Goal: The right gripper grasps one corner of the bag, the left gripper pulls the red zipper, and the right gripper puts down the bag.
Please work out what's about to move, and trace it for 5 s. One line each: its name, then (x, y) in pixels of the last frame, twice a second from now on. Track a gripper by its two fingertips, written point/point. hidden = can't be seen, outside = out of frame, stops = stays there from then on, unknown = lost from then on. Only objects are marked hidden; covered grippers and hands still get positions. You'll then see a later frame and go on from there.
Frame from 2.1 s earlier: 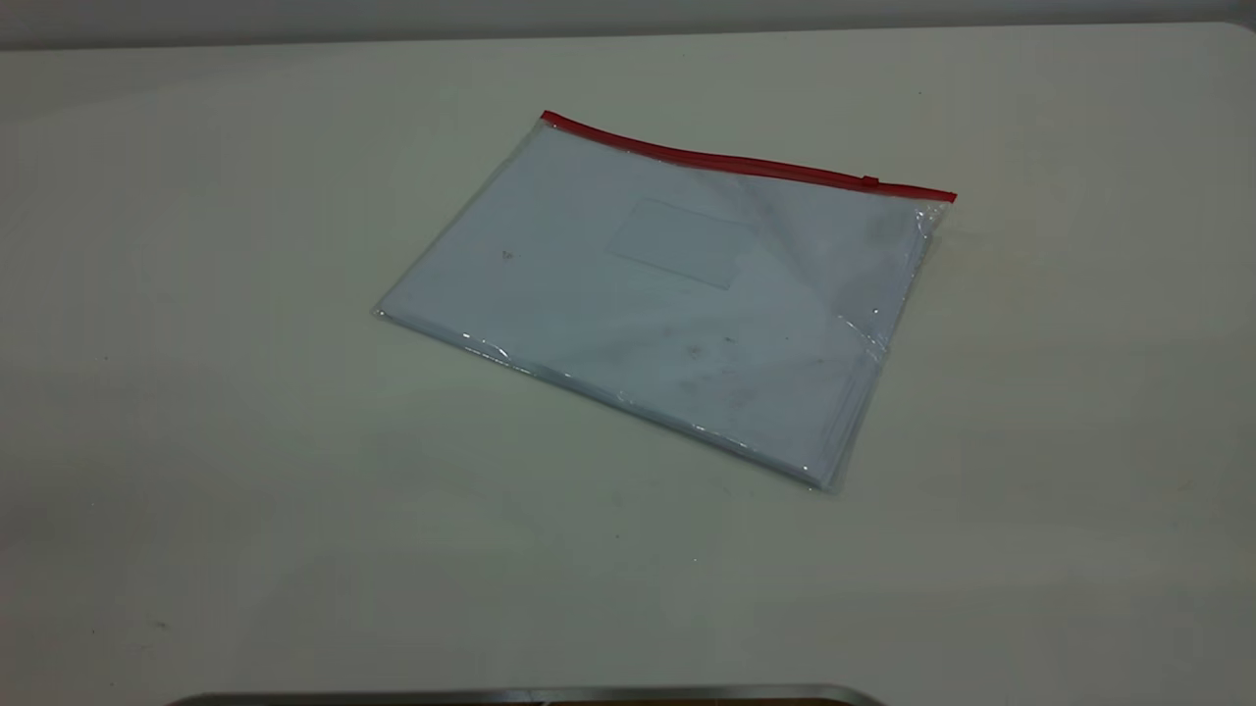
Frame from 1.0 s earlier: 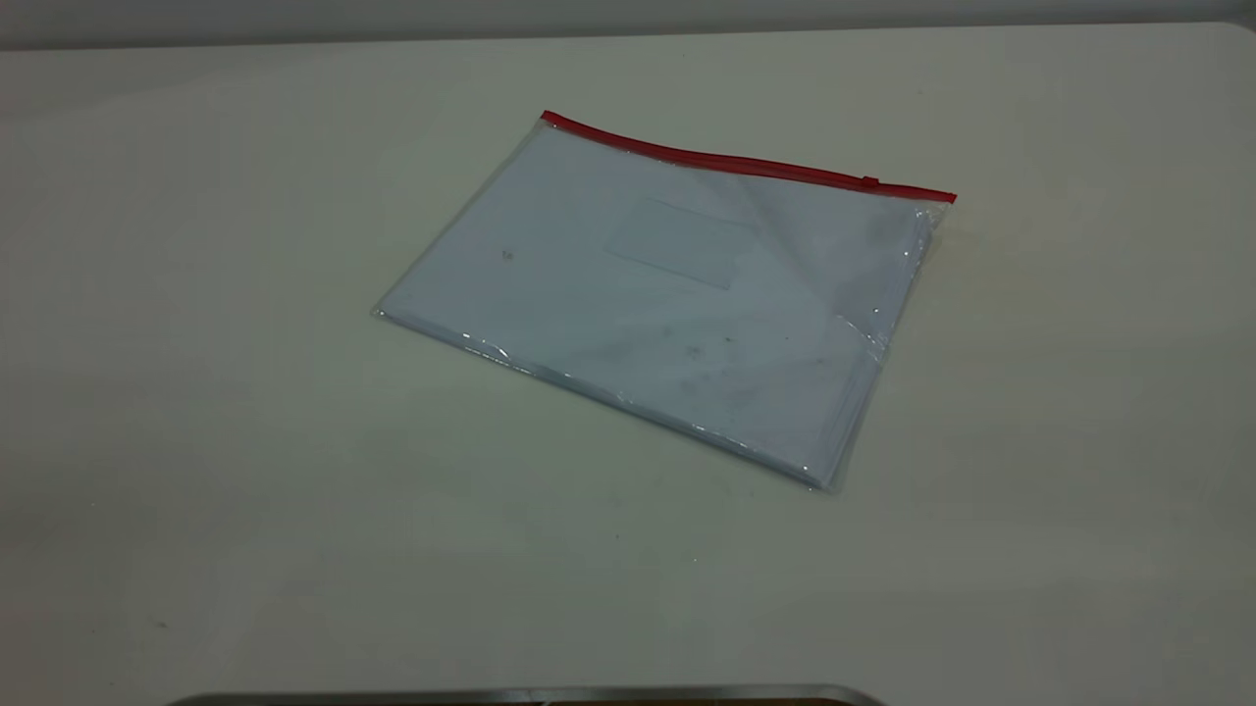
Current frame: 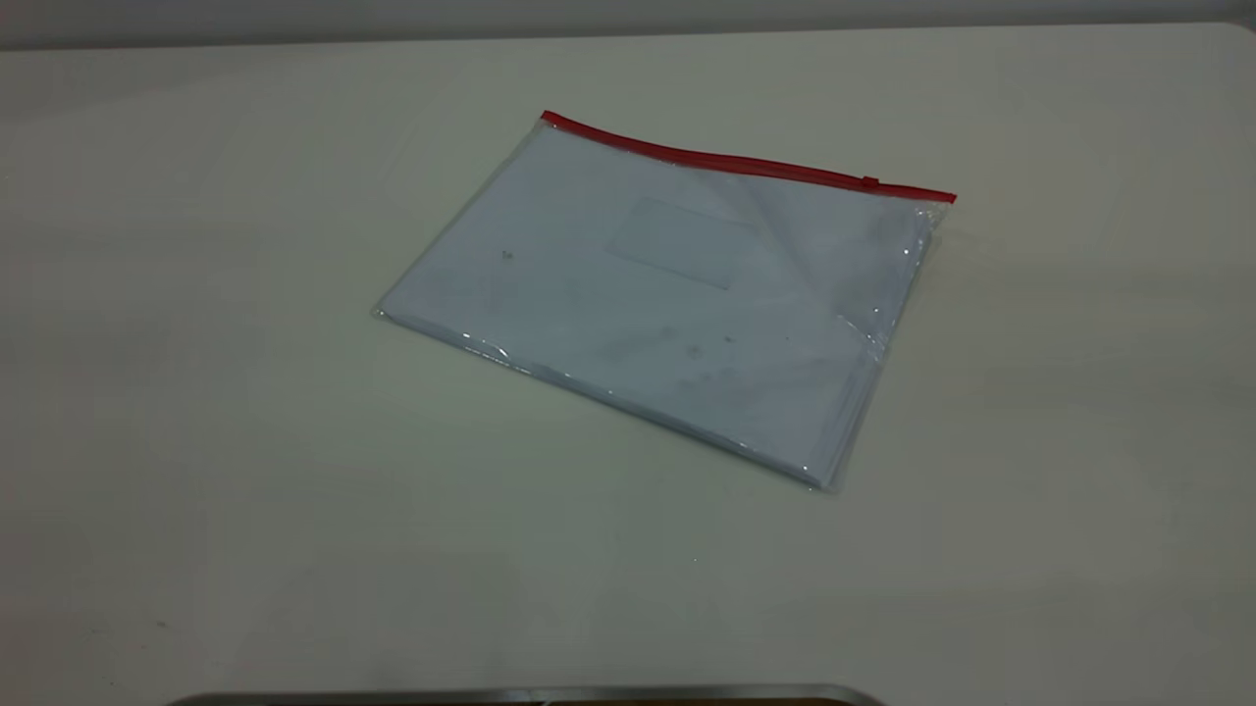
clear plastic bag with red zipper: (677, 288) (677, 288) (677, 288) (677, 288) (677, 288) (670, 285) (650, 288) (593, 312) (536, 336) (491, 355) (491, 357)
robot's left gripper: outside outside outside outside outside outside outside outside/(377, 6) (503, 71)/(524, 130) (593, 95)/(615, 151) (598, 132)/(622, 182)
robot's right gripper: outside outside (1147, 161)/(1246, 163) (938, 241)/(997, 238) (935, 216)/(979, 222) (897, 234)/(932, 242) (839, 228)/(854, 230) (779, 210)/(779, 210) (677, 223)/(677, 222) (661, 222)/(661, 220) (662, 223)/(662, 221)

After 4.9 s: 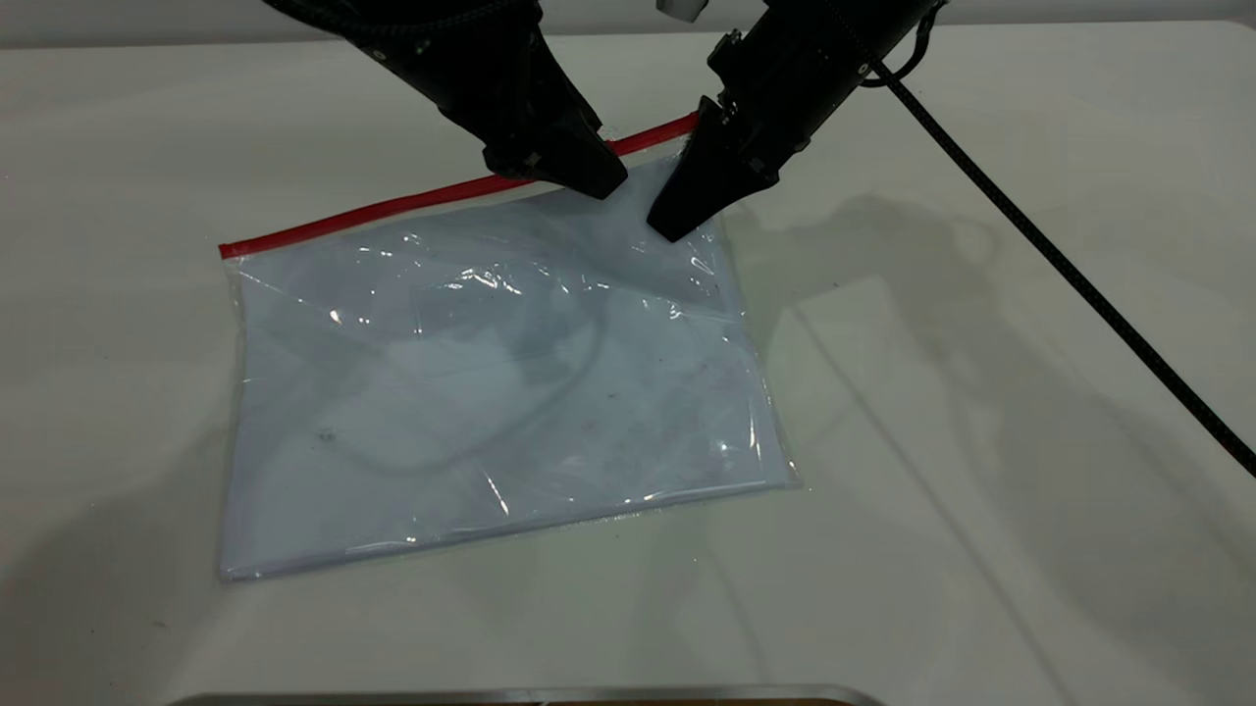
clear plastic bag with red zipper: (491, 357) (491, 357) (491, 357) (501, 353) (538, 340) (608, 316) (650, 307) (674, 307) (699, 306) (701, 346) (701, 349)
robot's left gripper: (596, 128)/(621, 181) (604, 152)/(614, 173) (627, 124)/(633, 136) (630, 128)/(632, 132) (618, 139)/(620, 143) (569, 140)/(571, 144) (501, 183)/(503, 187) (453, 214)/(454, 218) (431, 224)/(432, 231) (425, 134)/(448, 181) outside
robot's right gripper: (662, 223)/(662, 221) (662, 223)/(662, 221) (662, 223)/(662, 221) (662, 223)/(662, 221) (697, 198)/(698, 196) (781, 160)/(781, 159) (859, 138)/(859, 137) (865, 137)/(865, 136) (863, 134)/(866, 132) (891, 44)/(911, 36) outside

